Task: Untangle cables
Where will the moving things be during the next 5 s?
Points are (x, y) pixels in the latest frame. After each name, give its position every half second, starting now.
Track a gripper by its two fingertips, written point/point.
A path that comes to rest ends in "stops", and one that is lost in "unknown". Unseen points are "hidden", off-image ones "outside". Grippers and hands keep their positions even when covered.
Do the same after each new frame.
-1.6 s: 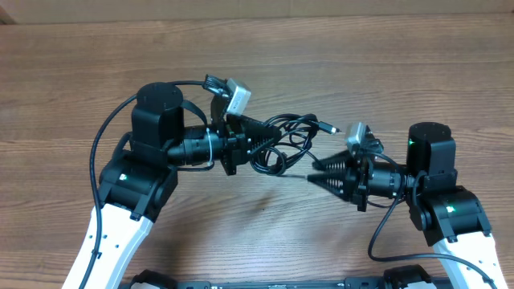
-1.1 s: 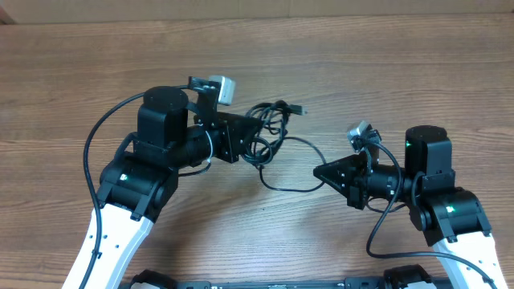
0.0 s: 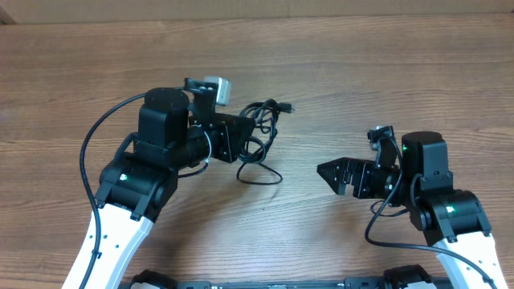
tangled black cable bundle: (260, 139) (276, 142) (291, 145) (304, 147) (307, 148) (311, 149) (311, 149) (297, 144) (271, 124) (256, 128) (286, 144)
robot's left gripper: (254, 123)/(254, 123) (280, 134)/(280, 134) (302, 136)/(302, 137) (308, 134)/(308, 134) (300, 131)/(300, 131) (312, 144)/(312, 144) (313, 145)/(313, 145) (287, 121)/(288, 121) (258, 101)/(259, 101) (264, 108)/(264, 108) (291, 128)/(291, 128)
robot's right gripper: (320, 169)/(349, 170) (308, 156)/(321, 167) (315, 153)/(328, 167) (316, 155)/(331, 171) (309, 150)/(321, 163) (311, 154)/(315, 158) (313, 156)/(313, 156) (314, 169)/(314, 169) (318, 185)/(318, 185) (317, 177)/(330, 184) (309, 156)/(317, 166)

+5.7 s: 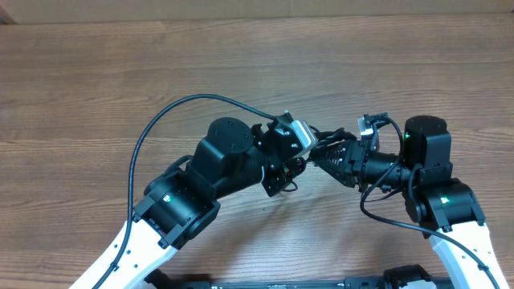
tangled black cable bundle: (312, 150) (311, 150) (303, 150) (308, 147) (322, 153) (331, 154) (323, 144) (292, 134) (288, 132) (281, 126) (267, 119)
robot's left gripper: (310, 145)/(310, 145) (311, 146)/(311, 146) (300, 133)/(300, 133) (299, 128)/(300, 128) (329, 150)/(329, 150) (337, 143)/(337, 144) (326, 132)/(326, 132) (279, 118)/(279, 118) (268, 114)/(268, 114) (260, 105)/(260, 105) (249, 101)/(249, 101)
robot's right gripper: (312, 156)/(313, 158) (313, 159)/(313, 159) (313, 167)/(313, 167) (313, 168)/(313, 168) (317, 168)/(317, 168) (315, 170)/(324, 177) (323, 172)/(337, 182) (320, 168)/(347, 186) (330, 171)/(361, 190) (351, 170)/(386, 189) (349, 176)/(386, 194)

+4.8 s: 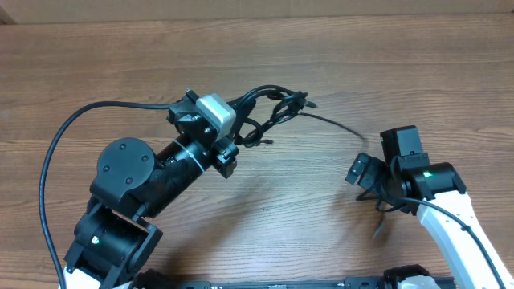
tangled black cable bundle: (271, 116) (257, 124) (262, 137) (286, 146) (300, 152) (298, 151) (279, 141) (282, 142) (307, 154) (300, 156) (245, 144)
robot's left gripper: (251, 100)/(251, 100) (248, 113)/(248, 113) (257, 123)/(257, 123) (296, 136)/(296, 136) (312, 144)/(312, 144) (303, 129)/(304, 129) (271, 113)/(271, 113) (268, 114)/(269, 114) (306, 126)/(306, 126) (295, 120)/(295, 120) (208, 107)/(208, 107)
robot's right gripper: (353, 174)/(389, 193) (333, 173)/(367, 186) (318, 162)/(344, 160) (320, 153)/(339, 153) (325, 146)/(347, 159) (330, 157)/(357, 177) (334, 166)/(363, 187) (317, 163)/(344, 168) (312, 165)/(339, 168) (329, 173)/(363, 185) (338, 175)/(374, 190)

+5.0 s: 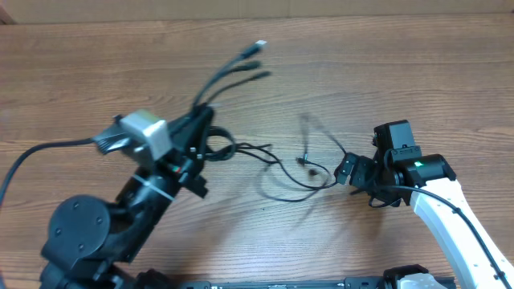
tangled black cable bundle: (245, 144) (210, 154) (227, 166) (260, 164) (284, 169) (289, 175) (284, 185) (283, 187) (284, 185) (284, 183) (278, 185)
robot's left gripper: (208, 107)/(208, 107) (180, 117)/(180, 117) (220, 115)/(220, 115) (268, 120)/(268, 120) (301, 129)/(301, 129) (306, 129)/(306, 129) (287, 134)/(314, 113) (286, 136)/(306, 141) (298, 142)/(299, 142) (296, 150)/(304, 156) (302, 151)/(303, 151)
robot's right gripper: (338, 175)/(374, 190) (338, 171)/(372, 188) (306, 169)/(328, 161) (304, 185)/(315, 155) (304, 185)/(314, 150) (309, 168)/(310, 167) (311, 166)/(311, 166) (313, 165)/(313, 165) (312, 166)/(312, 165) (311, 161)/(311, 161) (309, 166)/(309, 166)

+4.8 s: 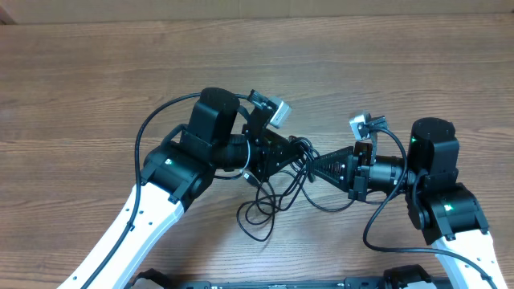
tangled black cable bundle: (282, 184) (272, 187) (277, 188) (285, 188) (290, 189) (276, 182) (276, 182) (287, 185) (287, 182) stops
robot's left gripper: (302, 152)/(302, 153) (284, 150)/(284, 150) (284, 147)/(284, 147) (295, 150)/(295, 150) (307, 156)/(307, 156) (258, 136)/(258, 136) (273, 141)/(273, 141) (301, 151)/(301, 151) (292, 152)/(293, 152) (273, 138)/(273, 138) (290, 149)/(290, 149)
robot's right gripper: (308, 165)/(309, 165) (310, 167)/(319, 160) (312, 162)/(326, 148) (314, 159)/(321, 150) (318, 155)/(318, 155) (313, 162)/(313, 162) (309, 170)/(322, 149) (319, 157)/(319, 157) (318, 162)/(318, 162) (320, 160)/(335, 152) (314, 163)/(332, 145)

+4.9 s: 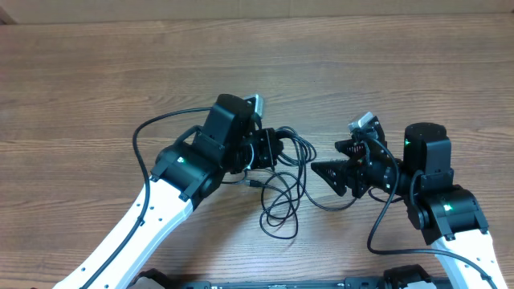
tangled black cable bundle: (284, 180) (286, 182) (289, 183) (293, 184) (297, 184) (300, 185) (302, 186) (307, 186) (313, 185) (310, 181) (294, 172)
robot's left gripper: (281, 146)/(282, 146) (295, 153)/(295, 153) (277, 149)/(277, 149) (291, 153)/(291, 153) (304, 157)/(305, 157) (316, 158)/(316, 158) (320, 163)/(320, 163) (328, 162)/(329, 162) (326, 179)/(327, 179) (303, 170)/(304, 170) (283, 159)/(283, 160)
robot's right gripper: (314, 165)/(335, 146) (320, 157)/(320, 157) (320, 165)/(331, 155) (320, 157)/(342, 140) (324, 153)/(347, 138) (325, 151)/(351, 135) (320, 146)/(346, 130) (319, 138)/(342, 122) (343, 139)/(375, 140) (351, 145)/(390, 157) (348, 152)/(385, 166)

